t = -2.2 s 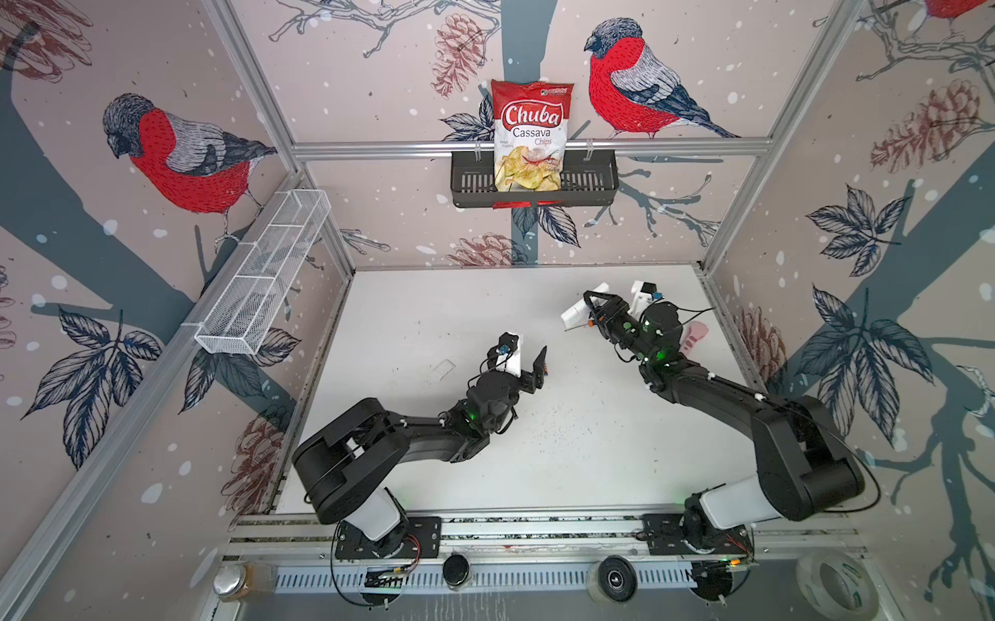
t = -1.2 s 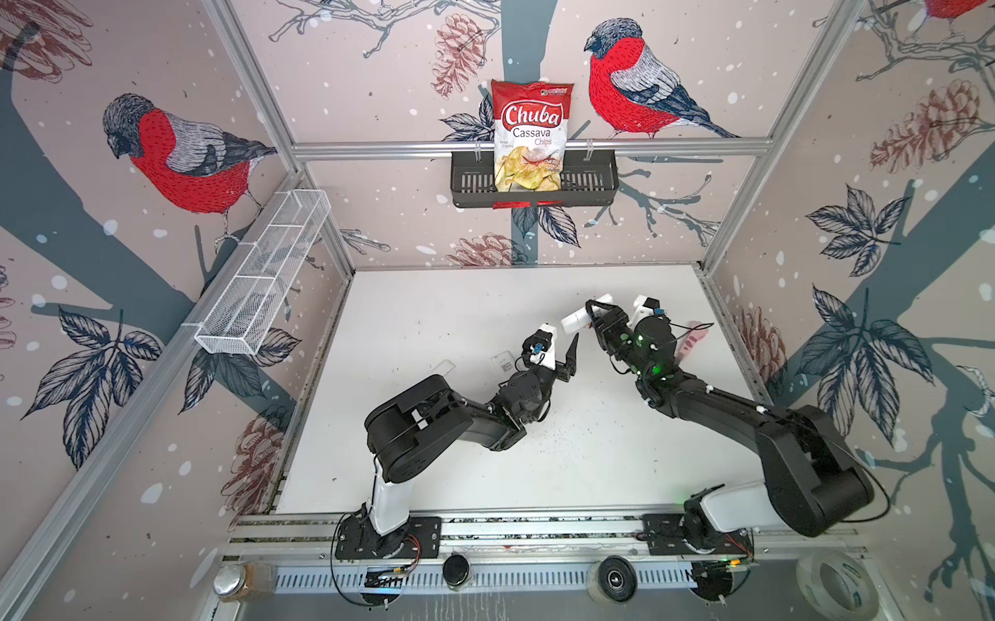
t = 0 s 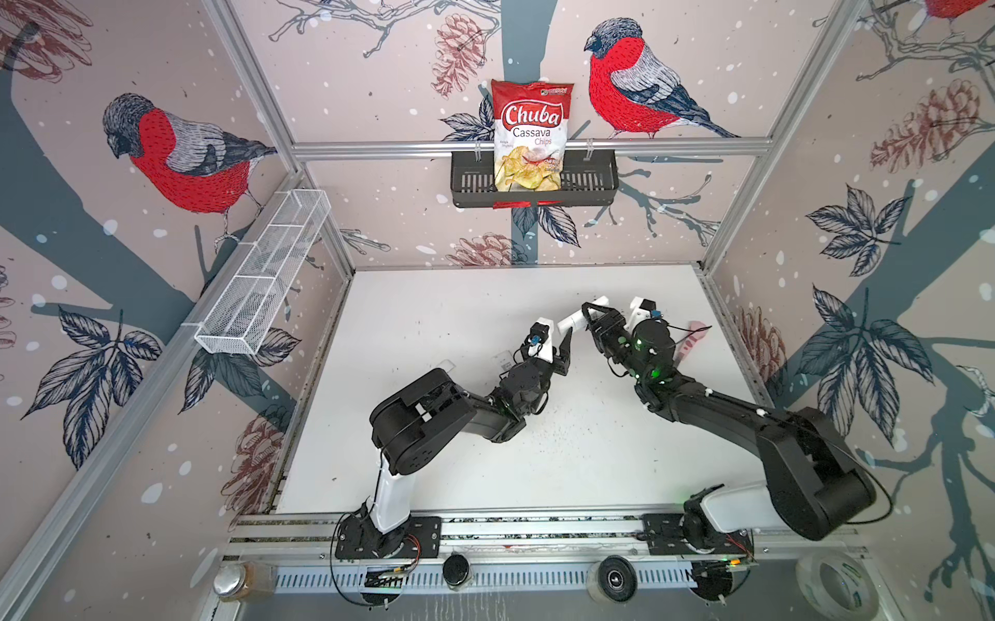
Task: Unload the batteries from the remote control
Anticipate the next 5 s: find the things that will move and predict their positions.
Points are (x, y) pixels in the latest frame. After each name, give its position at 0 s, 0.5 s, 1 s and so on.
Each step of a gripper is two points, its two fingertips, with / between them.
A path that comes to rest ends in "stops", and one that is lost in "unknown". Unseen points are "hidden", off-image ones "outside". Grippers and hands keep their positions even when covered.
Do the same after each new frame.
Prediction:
white remote control: (583, 314) (583, 314) (582, 313) (581, 312) (578, 312) (577, 312) (577, 310) (579, 310) (580, 307) (578, 312) (569, 331)
small dark battery: hidden hidden hidden hidden hidden hidden hidden (585, 388) (608, 428) (623, 452) (631, 463)
small dark battery: hidden hidden hidden hidden hidden hidden hidden hidden (567, 318) (569, 323) (566, 346)
robot's left gripper: (550, 322)/(571, 328) (556, 322)/(570, 327) (559, 326)/(569, 330) (556, 331)/(566, 334) (553, 329)/(568, 335) (559, 328)/(569, 332) (564, 328)/(570, 331) (565, 331)/(567, 332) (554, 329)/(557, 330) (525, 319)/(527, 320) (500, 324)/(503, 324)
robot's right gripper: (584, 305)/(589, 318) (583, 304)/(588, 317) (584, 305)/(588, 318) (580, 300)/(584, 314) (578, 301)/(581, 314) (577, 300)/(581, 313) (576, 300)/(581, 313) (578, 300)/(583, 313) (581, 295)/(588, 308) (571, 298)/(584, 307) (558, 322)/(575, 325)

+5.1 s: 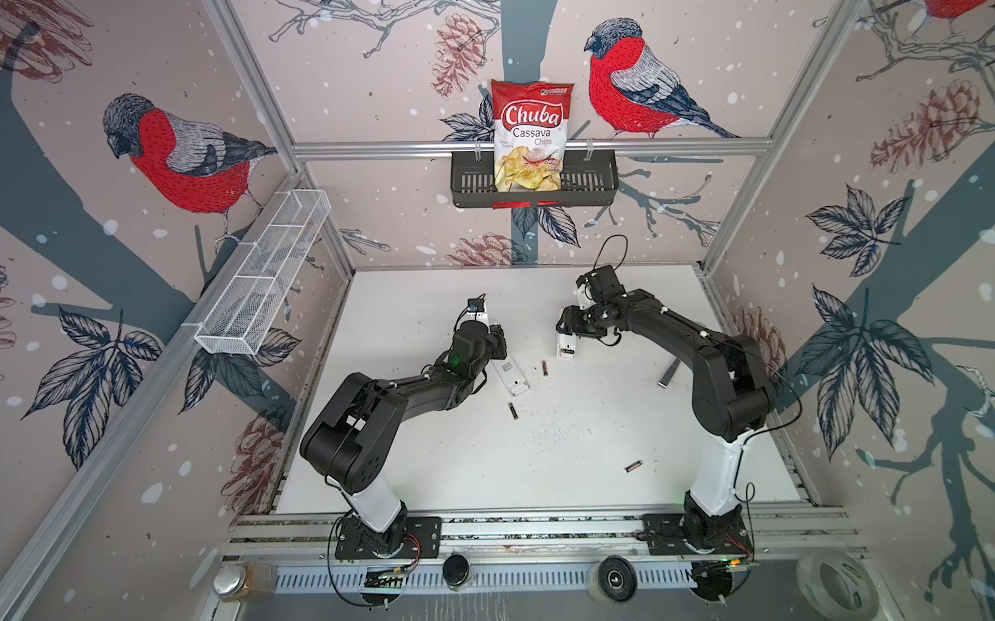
white remote control: (567, 335) (567, 352) (569, 364) (568, 366) (559, 365) (549, 365) stops
small dark battery: (566, 351) (569, 366) (573, 378) (573, 380) (564, 379) (555, 379) stops
robot's left gripper: (497, 327)/(500, 327) (481, 337)/(497, 336) (471, 339)/(500, 337) (469, 338)/(499, 336) (468, 339)/(498, 337) (468, 339)/(498, 337) (467, 334)/(499, 332) (467, 334)/(500, 332) (515, 309)/(541, 315) (548, 303)/(568, 313) (566, 308)/(581, 319)
robot's right gripper: (557, 327)/(574, 330) (555, 347)/(573, 345) (557, 361)/(575, 358) (553, 365)/(572, 361) (545, 363)/(563, 358) (537, 365)/(555, 360) (529, 367)/(556, 358) (579, 322)/(600, 324) (622, 313)/(640, 324) (631, 316)/(646, 329) (638, 309)/(653, 320)

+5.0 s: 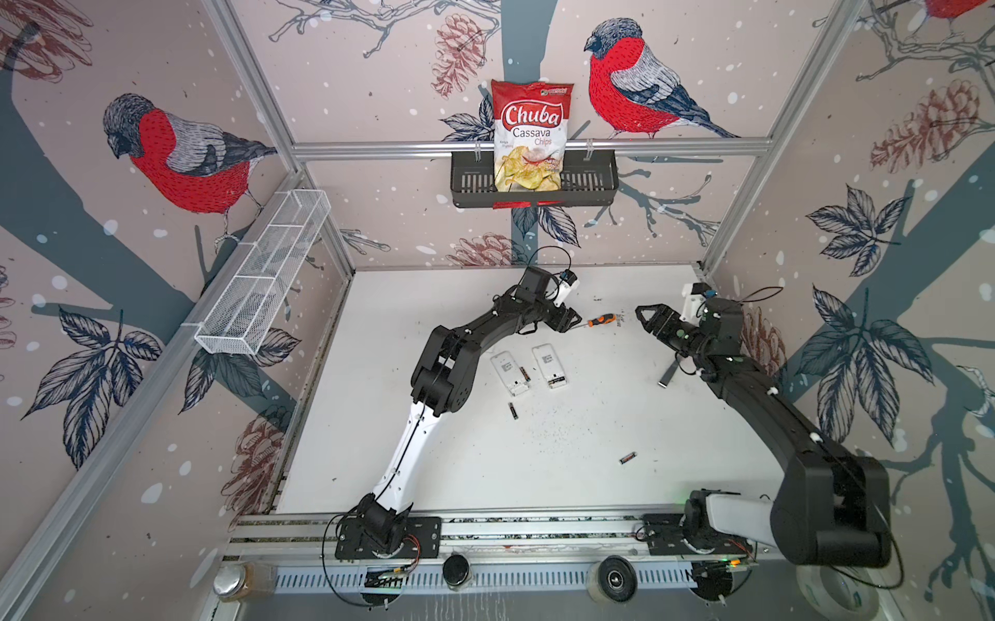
orange-handled screwdriver: (592, 321) (592, 321) (592, 321) (592, 321) (587, 321) (583, 323) (579, 328) (576, 340) (579, 346) stops
robot's left gripper: (566, 308)/(581, 319) (574, 316)/(585, 325) (577, 319)/(586, 327) (577, 322)/(583, 327) (580, 326)/(581, 327) (576, 331)/(577, 331) (572, 331)/(573, 332) (565, 348)/(566, 349) stops
robot's right gripper: (638, 309)/(653, 320) (645, 316)/(662, 327) (650, 323)/(668, 335) (651, 323)/(670, 335) (652, 324)/(671, 336) (644, 322)/(668, 338) (646, 324)/(660, 342) (625, 320)/(634, 334) (604, 325)/(613, 334) (581, 333)/(588, 338) (576, 340)/(582, 343)

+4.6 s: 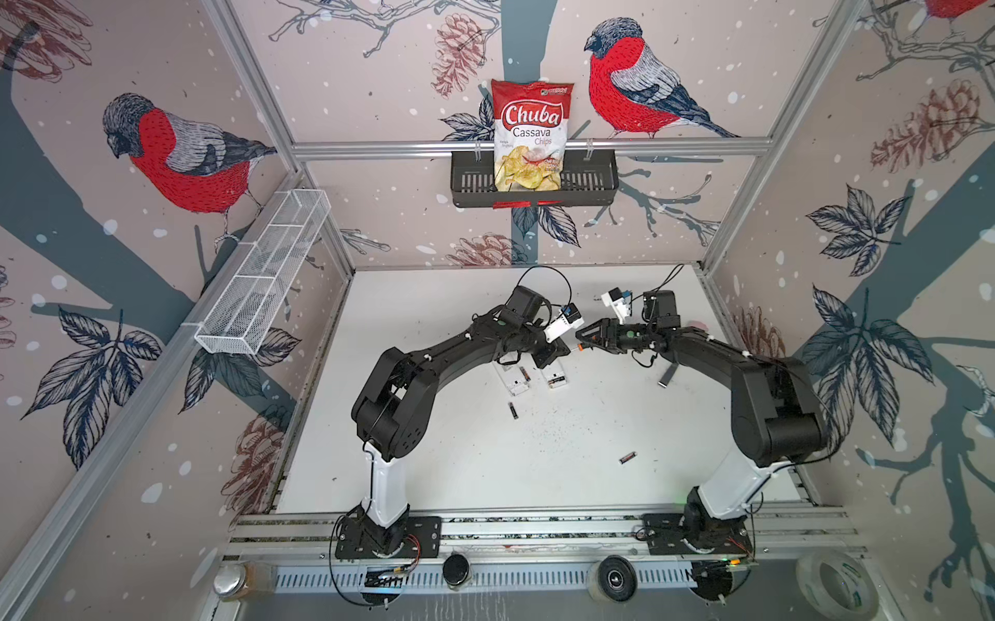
orange-handled screwdriver: (581, 348) (581, 348) (581, 348) (583, 349) (589, 343) (599, 343) (606, 363) (597, 375) (589, 377) (583, 379) (581, 380)
robot's left gripper: (569, 352)/(569, 353) (568, 352)/(569, 353) (567, 354)/(568, 355) (564, 354)/(567, 359) (546, 325)/(565, 350) (529, 314)/(557, 335) (526, 329)/(552, 345) (532, 342)/(551, 355) (535, 344)/(551, 356) stops
robot's right gripper: (577, 335)/(584, 339) (576, 340)/(582, 344) (576, 342)/(580, 345) (576, 345)/(578, 346) (586, 332)/(588, 334) (604, 335)/(606, 337) (610, 359)/(614, 362) (599, 370)/(603, 372) (594, 371)/(598, 374) (588, 371)/(592, 373) (584, 373)/(588, 375)

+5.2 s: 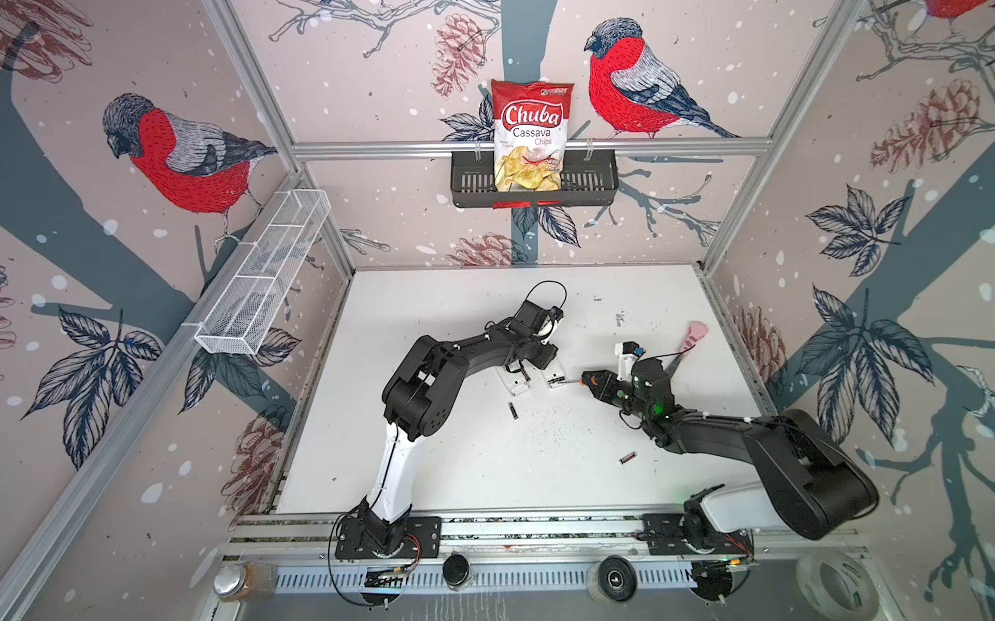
small dark battery: (557, 379) (557, 379) (557, 379) (557, 379) (557, 379) (557, 379) (557, 379) (562, 375) (568, 370) stops
robot's right gripper: (583, 375)/(588, 377) (584, 377)/(588, 379) (585, 380)/(589, 383) (585, 380)/(588, 383) (585, 380)/(587, 383) (583, 377)/(585, 381) (582, 374)/(584, 377) (585, 371)/(588, 375) (593, 368)/(596, 371) stops

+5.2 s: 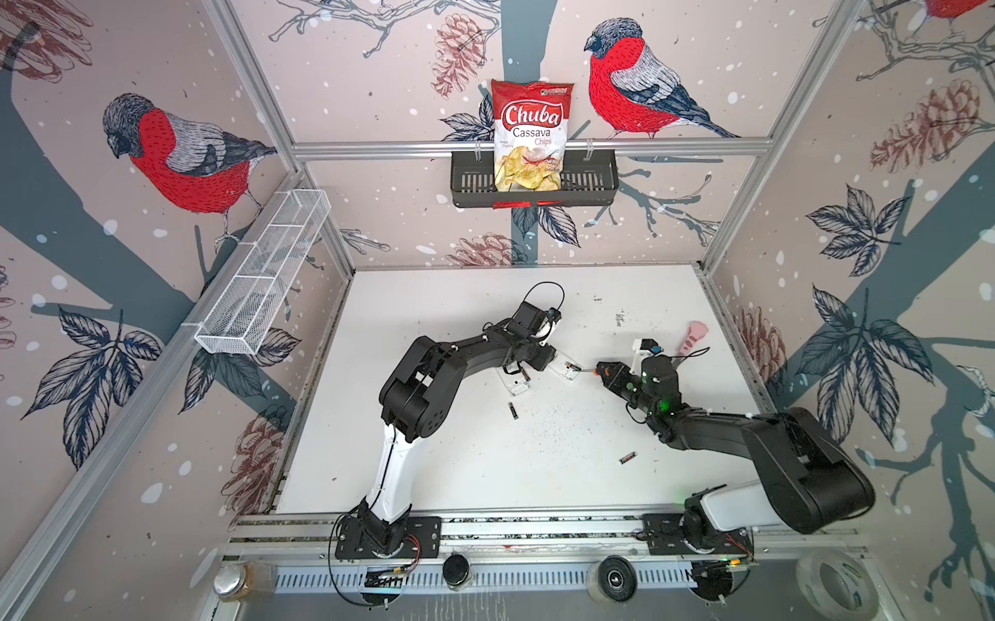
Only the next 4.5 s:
orange-handled screwdriver: (594, 373) (595, 360) (606, 356) (613, 359) (602, 367) (604, 368) (610, 372) stops
small dark battery: (574, 368) (588, 351) (583, 343) (577, 336) (574, 331) stops
robot's left gripper: (540, 349)/(553, 359) (539, 349)/(553, 359) (535, 348)/(552, 360) (530, 335)/(558, 353) (524, 339)/(553, 355) (520, 340)/(549, 356) (517, 335)/(547, 350) (523, 330)/(553, 343) (528, 319)/(559, 330) (527, 308)/(557, 317)
robot's right gripper: (599, 364)/(603, 367) (601, 353)/(605, 356) (613, 346)/(617, 350) (617, 353)/(622, 359) (604, 358)/(610, 366) (609, 355)/(619, 365) (616, 363)/(631, 376) (619, 368)/(639, 382) (610, 366)/(640, 378) (613, 371)/(648, 380)

